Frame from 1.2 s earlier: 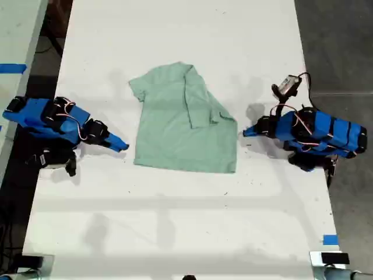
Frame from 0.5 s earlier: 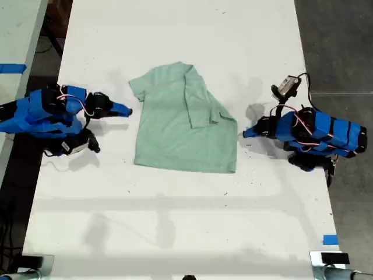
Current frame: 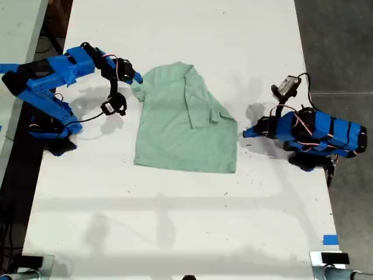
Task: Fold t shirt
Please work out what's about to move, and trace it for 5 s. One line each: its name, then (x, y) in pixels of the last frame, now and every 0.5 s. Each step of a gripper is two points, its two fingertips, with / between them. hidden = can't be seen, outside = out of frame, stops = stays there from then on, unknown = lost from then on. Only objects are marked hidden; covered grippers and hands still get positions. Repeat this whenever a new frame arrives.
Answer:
green t-shirt: (181, 123) (182, 123) (182, 123) (184, 126) (185, 129) stops
robot's left gripper: (141, 79)/(137, 79) (142, 81)/(137, 82) (144, 86)/(144, 86) (175, 85)/(175, 85) (187, 97)/(185, 97) (146, 81)/(146, 81) (134, 115)/(134, 115) stops

